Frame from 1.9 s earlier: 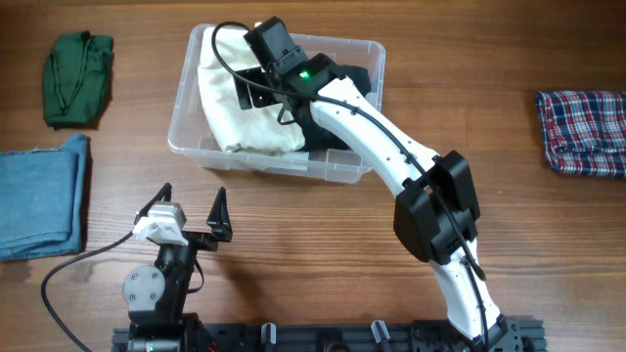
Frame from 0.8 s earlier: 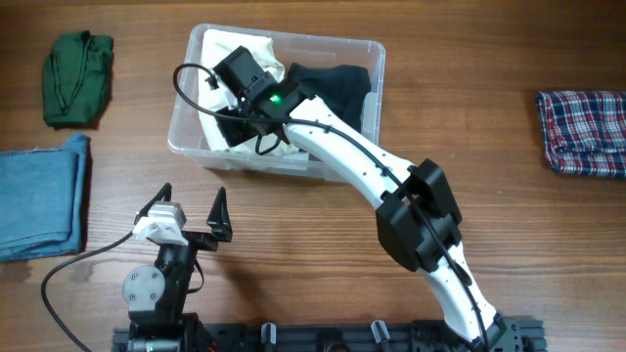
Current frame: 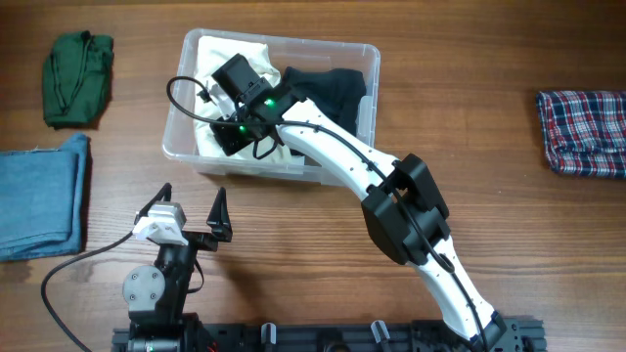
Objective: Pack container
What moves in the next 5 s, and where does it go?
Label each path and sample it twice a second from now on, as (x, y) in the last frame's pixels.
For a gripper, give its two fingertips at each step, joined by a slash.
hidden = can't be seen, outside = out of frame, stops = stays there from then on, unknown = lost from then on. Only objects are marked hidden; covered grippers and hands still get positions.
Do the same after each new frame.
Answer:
robot's right gripper: (218, 140)/(219, 140) (227, 100)/(228, 100) (250, 69)/(250, 69) (237, 36)/(237, 36) (235, 47)/(235, 47) (237, 61)/(238, 61) (241, 75)/(241, 75) (244, 85)/(245, 85) (234, 107)/(234, 107) (218, 149)/(219, 149) (216, 154)/(216, 154)

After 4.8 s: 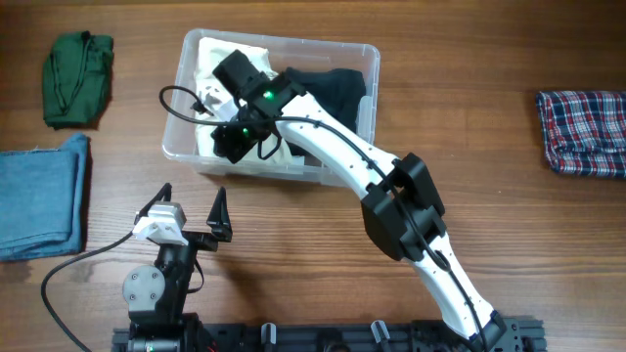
robot's right gripper: (217, 153)/(217, 153) (209, 155)/(209, 155) (216, 145)/(229, 132) (298, 63)/(306, 60) (326, 71)/(327, 71) (334, 72)/(335, 72) (345, 59)/(345, 59) (345, 58)/(345, 58) (342, 26)/(382, 19) (442, 23)/(488, 41) (571, 48)/(602, 90)

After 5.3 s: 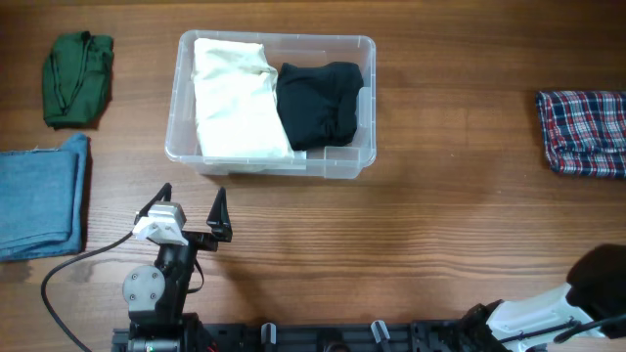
folded plaid cloth: (588, 133) (588, 133) (588, 133) (588, 133) (588, 133) (588, 133) (588, 133) (588, 130) (588, 123) (586, 116) (571, 102)
robot's right gripper: outside outside (601, 159)/(601, 203) (582, 164)/(587, 201) (590, 166)/(589, 205) (590, 166)/(587, 203) (600, 159)/(595, 195) (580, 132)/(578, 165) (576, 138)/(576, 147) (573, 137)/(573, 138) (575, 112)/(575, 113)

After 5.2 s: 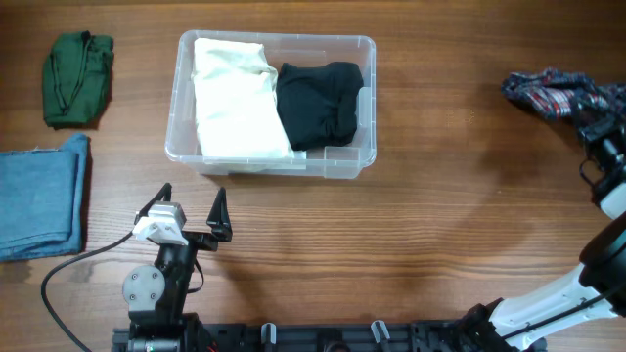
folded plaid cloth: (563, 96) (533, 81) (513, 74) (508, 84) (509, 85) (510, 91) (507, 106) (500, 97) (501, 102) (503, 95) (502, 93)
robot's right gripper: (575, 97)/(575, 98) (546, 68)/(546, 68) (538, 76)/(538, 77) (524, 104)/(524, 105) (541, 107)/(542, 108) (537, 124)/(537, 125) (536, 137)/(537, 138) (513, 95)/(514, 96) (501, 86)/(503, 87) (484, 70)/(488, 71) (458, 65)/(485, 75)

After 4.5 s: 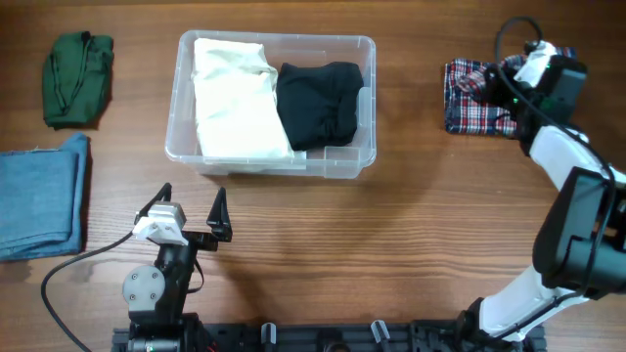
folded plaid cloth: (503, 95) (502, 93) (502, 92) (502, 92) (502, 92) (502, 92) (499, 88) (490, 82) (480, 78) (481, 65) (473, 41)
robot's right gripper: (484, 70)/(488, 71) (458, 65)/(485, 75) (504, 72)/(525, 104) (511, 104)/(518, 147) (510, 112)/(517, 152) (504, 102)/(508, 138) (494, 89)/(495, 118) (490, 105)/(492, 111) (477, 92)/(479, 97) (490, 66)/(494, 70) (501, 42)/(507, 44)

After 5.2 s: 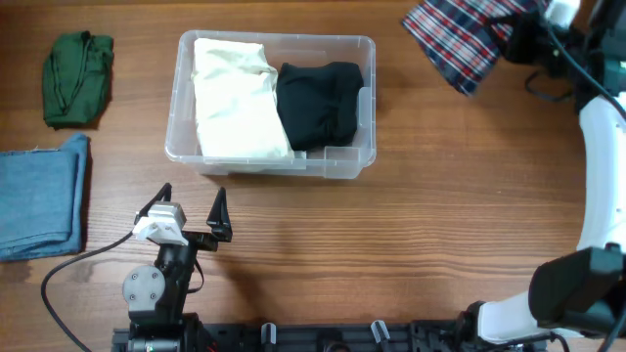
folded plaid cloth: (466, 31) (354, 29) (276, 48) (236, 67) (235, 80) (271, 83) (313, 86) (316, 91) (318, 95) stops
robot's right gripper: (483, 18)/(490, 18) (375, 16)/(382, 12) (291, 42)/(297, 36) (249, 77)/(254, 72) (249, 87)/(254, 82) (276, 88)/(282, 83) (321, 90)/(336, 82) (340, 95)/(375, 78) (354, 58)/(382, 44) (341, 61)/(343, 60) (337, 65)/(339, 64)

